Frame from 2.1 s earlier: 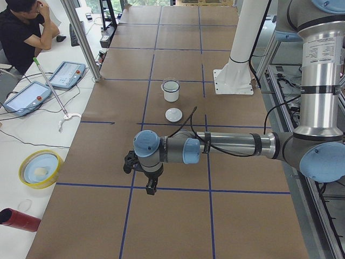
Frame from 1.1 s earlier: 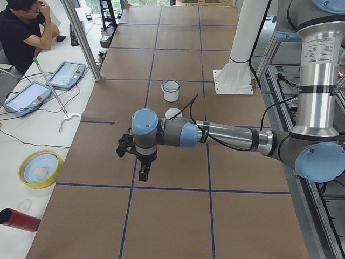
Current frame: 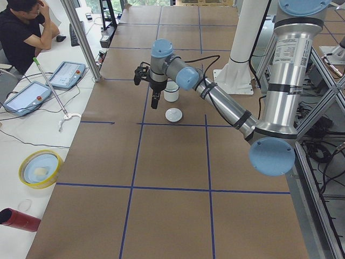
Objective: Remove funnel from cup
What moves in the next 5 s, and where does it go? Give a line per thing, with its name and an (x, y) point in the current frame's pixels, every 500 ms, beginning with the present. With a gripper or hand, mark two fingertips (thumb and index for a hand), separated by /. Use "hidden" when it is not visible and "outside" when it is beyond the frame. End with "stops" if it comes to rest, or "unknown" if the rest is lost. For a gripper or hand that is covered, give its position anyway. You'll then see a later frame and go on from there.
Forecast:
human hand on the left: (40, 7)/(39, 2) (40, 7)/(39, 2) (40, 13)/(39, 9) (40, 20)/(40, 17) (39, 27)/(41, 24) (40, 28)/(42, 25) stops
robot's left gripper: (154, 110)/(158, 96) (158, 88)/(160, 78) (160, 86)/(162, 77) (165, 90)/(167, 81) (169, 95)/(171, 86) (169, 95)/(170, 89) (170, 93)/(170, 90) (170, 93)/(170, 91) (170, 92)/(170, 91) (170, 90)/(170, 90) (169, 86)/(170, 86)

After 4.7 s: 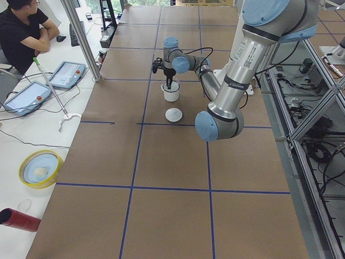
clear plastic funnel: (171, 84) (169, 79) (165, 71) (156, 61) (137, 72) (122, 82) (121, 92) (125, 97) (126, 99) stops
robot's left gripper: (170, 89)/(170, 89) (168, 84)/(168, 84) (163, 74)/(163, 74) (153, 68)/(153, 67) (133, 75)/(133, 74) (122, 90)/(123, 90) (123, 99)/(123, 99) (127, 106)/(127, 105) stops

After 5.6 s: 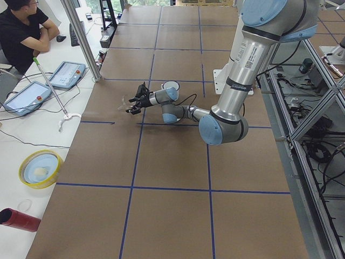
robot's left gripper: (127, 111)/(130, 103) (127, 106)/(132, 96) (135, 106)/(141, 97) (140, 107)/(147, 96) (149, 108)/(154, 97) (155, 113)/(158, 102) (160, 115)/(161, 105) (167, 115)/(167, 104) (170, 116)/(170, 107) (172, 117)/(172, 109) (173, 117)/(174, 110)

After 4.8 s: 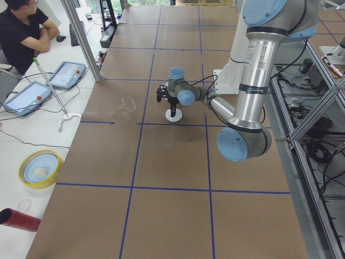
white round lid: (174, 115) (174, 115) (174, 115) (174, 115) (173, 114) (173, 112) (172, 106) (173, 89) (174, 83) stops
robot's left gripper: (173, 117)/(173, 110) (174, 115)/(174, 109) (175, 115)/(175, 109) (175, 116)/(175, 110) (175, 114)/(175, 110) (174, 112)/(175, 108) (173, 103)/(173, 99) (173, 86)/(173, 82) (177, 81)/(177, 78) stops

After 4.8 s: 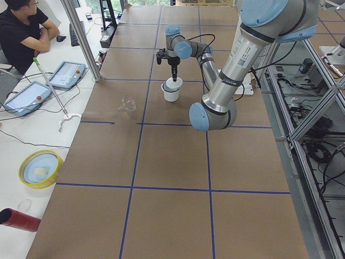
robot's left gripper: (176, 82)/(176, 79) (174, 83)/(174, 79) (173, 83)/(173, 80) (173, 84)/(173, 80) (173, 84)/(173, 81) (173, 84)/(173, 81) (173, 85)/(173, 76) (168, 83)/(169, 73) (150, 85)/(155, 75) (129, 104)/(136, 94) (127, 143)/(136, 129)

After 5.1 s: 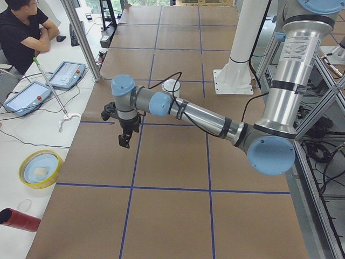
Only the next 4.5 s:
robot's left gripper: (128, 150)/(137, 135) (131, 183)/(139, 165) (134, 188)/(140, 169) (138, 192)/(144, 173) (140, 193)/(145, 174) (143, 191)/(147, 172) stops

